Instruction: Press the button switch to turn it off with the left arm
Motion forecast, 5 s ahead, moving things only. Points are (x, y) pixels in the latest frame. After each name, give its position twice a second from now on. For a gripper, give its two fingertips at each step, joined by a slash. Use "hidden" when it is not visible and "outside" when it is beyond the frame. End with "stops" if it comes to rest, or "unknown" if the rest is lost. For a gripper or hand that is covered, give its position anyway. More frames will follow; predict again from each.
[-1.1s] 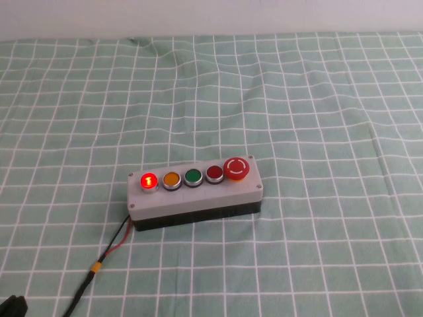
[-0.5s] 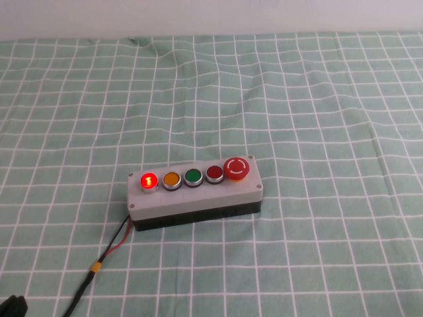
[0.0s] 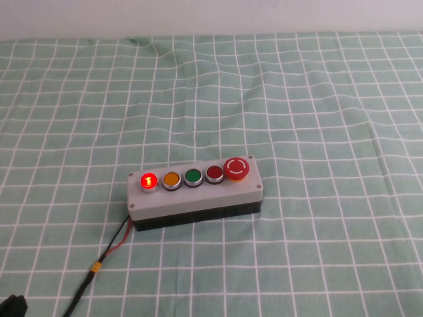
robot's left gripper: (20, 306)/(20, 306) outside outside outside outside outside (8, 75)/(8, 75) (68, 86)/(68, 86) (125, 138)/(125, 138) (145, 168)/(145, 168) (150, 173)/(150, 173)

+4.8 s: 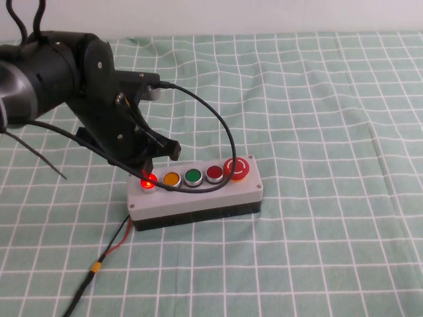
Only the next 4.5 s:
robot's left gripper: (148, 172)/(148, 172) (151, 172)/(151, 172) (120, 100)/(120, 100) outside outside outside outside outside outside outside

